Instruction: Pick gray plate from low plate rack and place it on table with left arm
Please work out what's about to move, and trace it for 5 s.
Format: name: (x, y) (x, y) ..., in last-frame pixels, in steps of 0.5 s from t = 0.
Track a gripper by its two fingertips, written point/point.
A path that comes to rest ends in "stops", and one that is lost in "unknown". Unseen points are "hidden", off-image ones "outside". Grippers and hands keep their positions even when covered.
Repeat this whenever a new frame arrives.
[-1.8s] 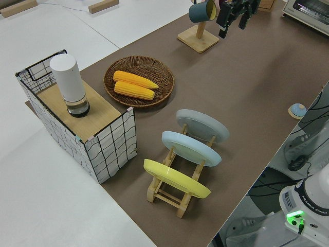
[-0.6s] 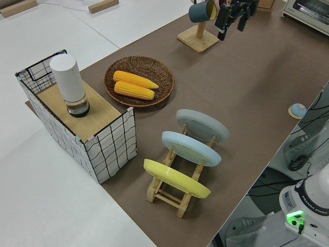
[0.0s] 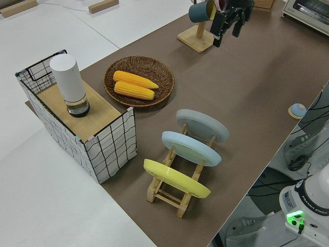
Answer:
gray plate: (203, 126) (203, 126) (203, 126) (203, 126) (203, 126) (203, 126) (203, 126) (204, 124) (207, 120) (223, 104) (239, 88)
robot's left gripper: (230, 40)/(212, 50) (218, 55)/(198, 67) (215, 73)/(195, 88) (212, 88)/(192, 101) (206, 104)/(188, 119) (206, 110)/(188, 124) (202, 116)/(193, 124) (198, 118)/(196, 120) (200, 114)/(198, 116) (213, 96)/(211, 97) (234, 73)/(233, 74)

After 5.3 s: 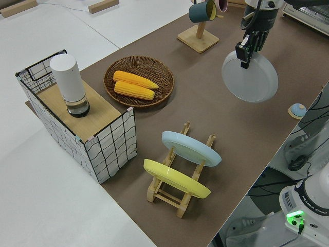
gray plate: (250, 77) (258, 68) hidden hidden hidden hidden hidden hidden hidden hidden (246, 102)
robot's left gripper: (245, 66)/(243, 67) (253, 58)/(252, 60) (248, 68)/(247, 70) (240, 89)/(238, 91) (239, 100)/(237, 101) (238, 99)/(237, 101) (240, 99)/(239, 100) (240, 99)/(238, 101) (238, 100)/(236, 101) (240, 97)/(234, 103) (243, 88)/(226, 106)

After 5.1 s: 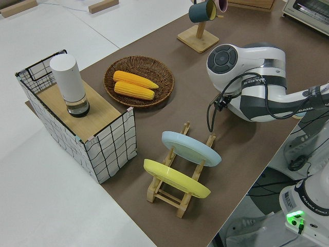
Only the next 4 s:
gray plate: (246, 102) (240, 106) (235, 110) stops
robot's left gripper: (242, 87)/(225, 105) (237, 81)/(219, 98) (237, 66)/(220, 82) (240, 47)/(223, 61) (242, 38)/(224, 50) (242, 37)/(224, 50) (242, 37)/(224, 49) (239, 37)/(221, 49) (234, 35)/(216, 46)

